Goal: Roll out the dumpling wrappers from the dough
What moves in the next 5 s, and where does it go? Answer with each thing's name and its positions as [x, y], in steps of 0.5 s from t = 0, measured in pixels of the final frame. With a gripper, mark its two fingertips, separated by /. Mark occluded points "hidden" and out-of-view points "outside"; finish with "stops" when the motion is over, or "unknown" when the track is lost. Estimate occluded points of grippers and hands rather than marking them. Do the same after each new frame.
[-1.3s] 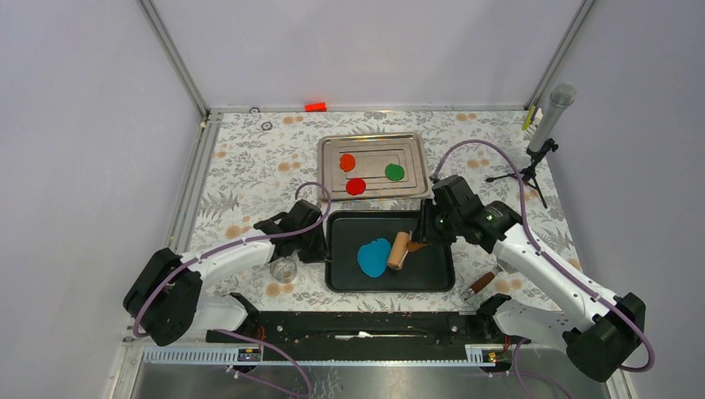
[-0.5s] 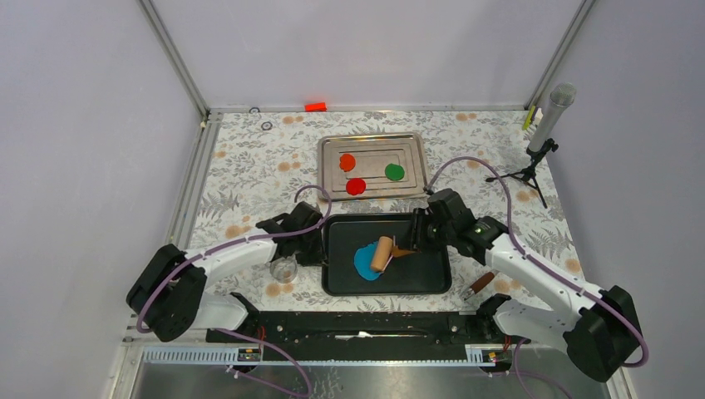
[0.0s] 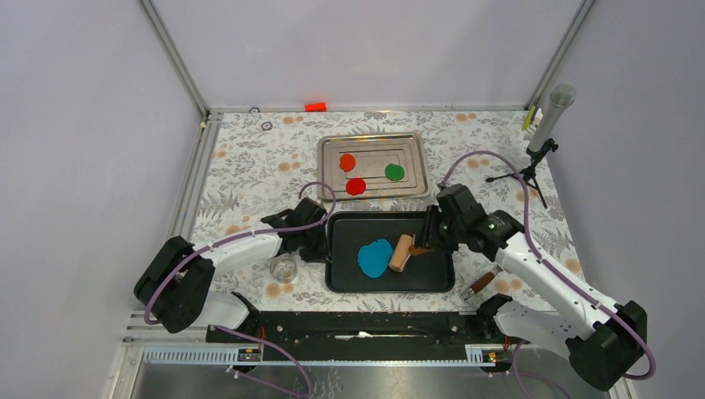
wooden dough roller: [409, 251] [403, 249] [398, 247] [391, 247] [391, 258] [373, 252] [377, 255] [375, 259] [383, 264] [379, 261] [397, 261]
robot's right gripper: [416, 244]/[425, 245] [388, 244]/[396, 246] [415, 254]/[423, 257] [398, 239]/[407, 242] [399, 251]/[407, 253] [380, 246]/[388, 247] [395, 258]/[403, 259] [378, 254]/[386, 255] [396, 266]/[404, 268] [390, 261]/[398, 265] [408, 259]/[416, 264]

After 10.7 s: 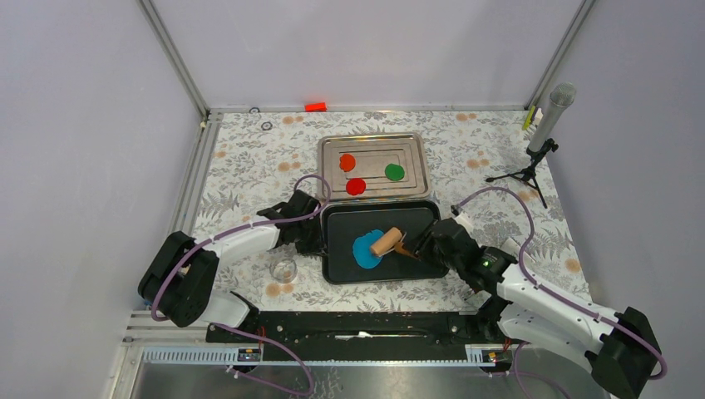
wooden dough roller: [395, 246] [383, 235] [396, 246] [385, 238] [392, 247] [393, 254] [383, 262] [370, 259] [371, 259] [379, 259] [375, 253]
robot's right gripper: [407, 248]/[414, 253] [395, 237]/[403, 242] [407, 248]/[415, 252] [396, 239]/[404, 243] [394, 253]/[402, 256] [404, 259]/[413, 261] [391, 265]/[399, 268] [380, 261]/[387, 264] [392, 266]/[400, 269] [385, 259]/[392, 262] [388, 255]/[395, 259]

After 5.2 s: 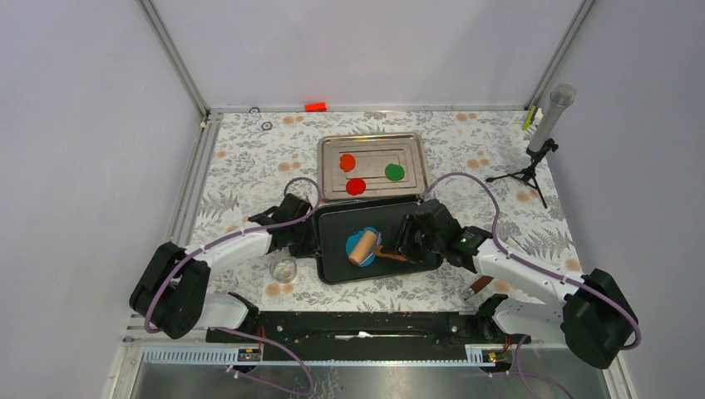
wooden dough roller: [372, 249] [382, 252] [398, 252] [441, 220] [454, 214] [461, 213] [469, 213] stops
metal ring cutter: [283, 269] [283, 269] [283, 269] [283, 269] [283, 269] [283, 269] [283, 269] [283, 269] [282, 267] [298, 258] [340, 246]
robot's left gripper: [320, 254]/[321, 254] [323, 253]/[324, 253] [323, 253]/[324, 252] [318, 253]/[320, 252] [303, 236]/[326, 233] [259, 238]/[293, 229] [248, 283]/[275, 261] [263, 283]/[278, 269] [271, 279]/[276, 274] [276, 247]/[277, 246] [333, 245]/[334, 245]
robot's right gripper: [385, 252]/[393, 256] [394, 254]/[402, 258] [408, 252]/[417, 255] [442, 220]/[452, 224] [473, 200]/[480, 206] [478, 205]/[497, 229] [459, 203]/[481, 220] [449, 214]/[468, 228] [449, 215]/[467, 230] [448, 218]/[466, 234] [447, 221]/[465, 236]

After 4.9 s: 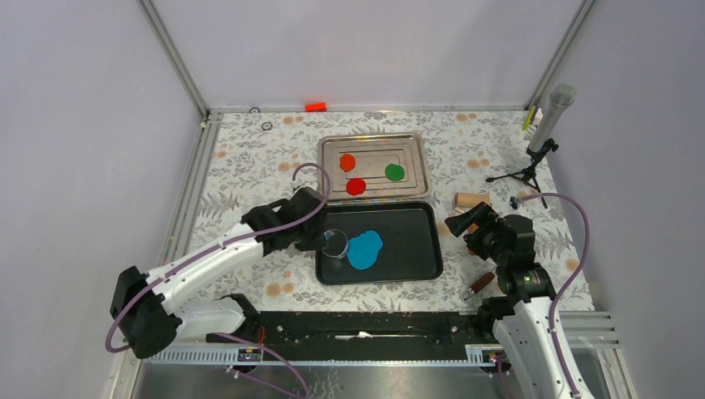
metal ring cutter: [334, 244] [364, 256] [365, 251] stops
robot's left gripper: [324, 243]/[325, 243] [355, 253]/[356, 253] [356, 248]/[357, 248] [353, 246]/[354, 246] [352, 246]/[353, 246] [353, 247]/[354, 247] [352, 247]/[355, 247] [345, 247]/[359, 248] [344, 238]/[362, 239] [323, 239]/[345, 236] [328, 250]/[354, 245]
robot's right gripper: [447, 219]/[465, 234] [448, 222]/[466, 236] [448, 223]/[466, 238] [448, 223]/[466, 238] [448, 223]/[466, 238] [448, 223]/[466, 239] [447, 223]/[466, 239] [447, 223]/[466, 239] [427, 226]/[448, 239] [383, 243]/[401, 246] [376, 243]/[385, 244]

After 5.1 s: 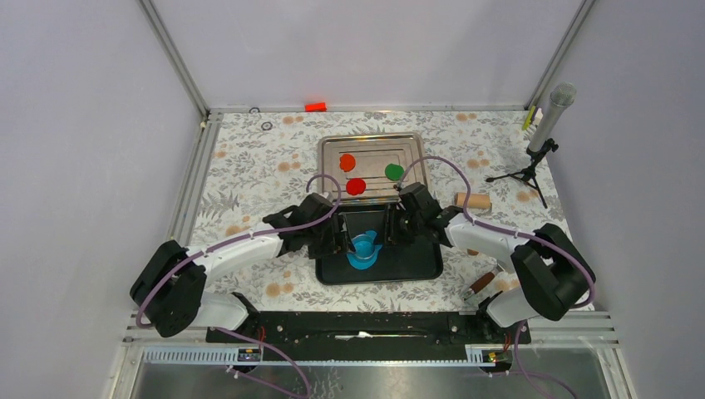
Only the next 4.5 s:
robot's left gripper: [333, 254]/[354, 249] [341, 253]/[351, 251] [344, 252]/[350, 251] [345, 251]/[352, 249] [346, 248]/[351, 246] [351, 247]/[352, 246] stops

